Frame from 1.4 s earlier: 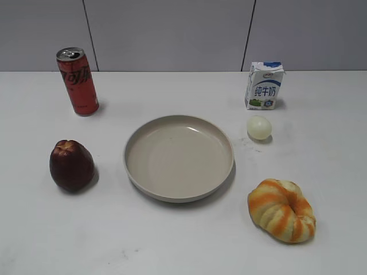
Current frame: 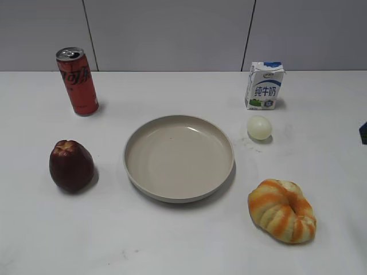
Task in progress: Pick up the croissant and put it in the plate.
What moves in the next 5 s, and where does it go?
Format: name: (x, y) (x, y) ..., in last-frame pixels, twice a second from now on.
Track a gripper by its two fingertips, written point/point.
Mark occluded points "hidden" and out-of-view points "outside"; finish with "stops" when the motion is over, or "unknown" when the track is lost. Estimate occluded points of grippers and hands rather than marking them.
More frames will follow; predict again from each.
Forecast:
orange-striped croissant: (282, 211) (282, 211) (283, 212) (284, 214) (235, 132) (195, 139) (182, 154) (177, 161) stops
robot's right gripper: outside (276, 166)/(304, 159) (256, 211)/(282, 202) (268, 209)/(276, 207) (230, 115)/(237, 112) (177, 135)/(182, 131) (152, 150)/(178, 134) (232, 78)/(260, 72) (351, 54)/outside outside outside

